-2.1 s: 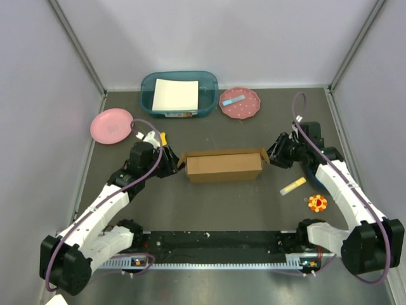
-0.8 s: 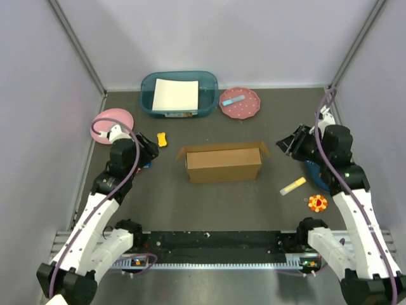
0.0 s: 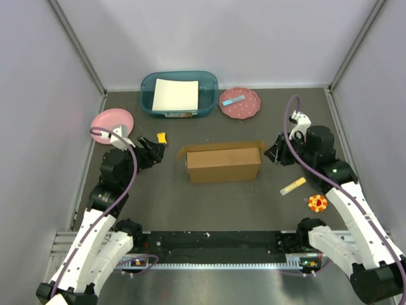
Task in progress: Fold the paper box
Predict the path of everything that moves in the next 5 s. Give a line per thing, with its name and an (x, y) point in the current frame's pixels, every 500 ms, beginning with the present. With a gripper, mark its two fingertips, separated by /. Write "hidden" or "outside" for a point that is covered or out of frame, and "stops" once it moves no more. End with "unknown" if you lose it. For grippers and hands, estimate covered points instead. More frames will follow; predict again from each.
robot's left gripper: (151, 148)/(164, 144) (154, 149)/(167, 146) (157, 149)/(170, 148) (169, 151)/(180, 153) (174, 152)/(181, 153) (179, 152)/(180, 152) (182, 150)/(182, 150) (183, 150)/(183, 150) (184, 148)/(184, 148) (184, 147)/(184, 147) (185, 142)/(185, 142)
robot's right gripper: (265, 152)/(271, 151) (266, 150)/(269, 150) (263, 151)/(265, 151) (262, 152)/(264, 152) (262, 152)/(263, 152) (261, 151)/(262, 151) (260, 150)/(261, 150) (264, 150)/(264, 150) (262, 152)/(262, 152) stops

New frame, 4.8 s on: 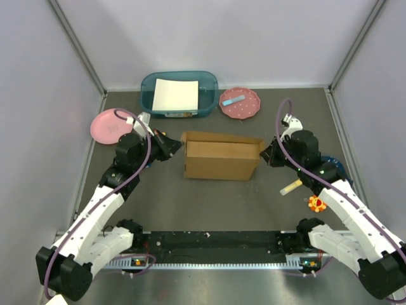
brown cardboard box: (222, 156) (221, 156) (220, 156) (219, 157) (218, 158) (218, 159) (219, 160) stops
robot's left gripper: (183, 143)/(183, 143) (183, 144)/(183, 144) (182, 146)/(182, 146) (180, 147)/(180, 147) (177, 150)/(179, 150) (175, 152)/(180, 151) (170, 146)/(177, 145) (176, 145)/(179, 144) (177, 146)/(182, 146) (171, 149)/(178, 150) (172, 151)/(176, 152)

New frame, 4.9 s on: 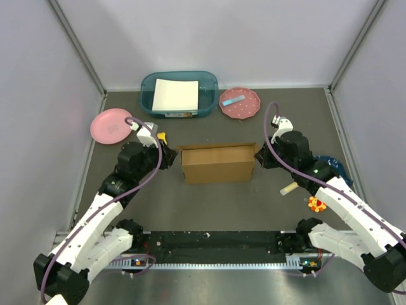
robot's left gripper: (171, 151)/(176, 151) (178, 152)/(178, 152) (180, 151)/(180, 151) (181, 150)/(181, 150) (181, 151)/(181, 151) (181, 152)/(181, 152) (182, 153)/(182, 153) stops

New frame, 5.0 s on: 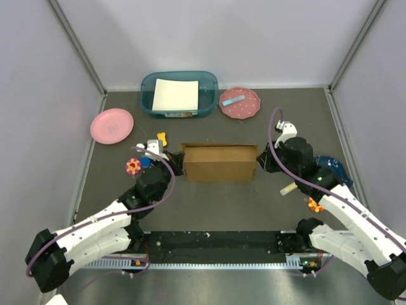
robot's right gripper: (258, 157)/(260, 157) (258, 153)/(263, 152) (258, 149)/(258, 149) (259, 150)/(259, 150) (259, 150)/(259, 150) (259, 150)/(259, 150) (259, 150)/(259, 150) (259, 150)/(259, 150) (259, 150)/(259, 150) (259, 154)/(259, 154) (260, 156)/(264, 156)

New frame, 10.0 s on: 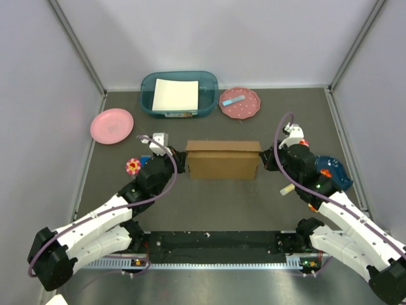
brown cardboard box: (223, 159) (224, 159) (225, 159) (224, 160) (223, 161) (223, 161) (224, 162) (224, 163) (224, 163) (224, 163) (226, 172)
robot's left gripper: (187, 153)/(187, 153) (188, 152)/(188, 152) (188, 152)/(188, 152) (184, 155)/(188, 155) (175, 161)/(182, 161) (168, 150)/(172, 149) (190, 152)/(190, 152) (188, 152)/(188, 152) (193, 153)/(193, 153) (193, 155)/(194, 155) (190, 174)/(192, 175)
robot's right gripper: (260, 153)/(260, 153) (260, 154)/(263, 154) (264, 144)/(266, 143) (256, 150)/(256, 150) (255, 148)/(255, 148) (255, 148)/(255, 148) (256, 150)/(256, 150) (256, 150)/(256, 150) (256, 150)/(256, 150) (256, 151)/(256, 151) (258, 167)/(260, 167)

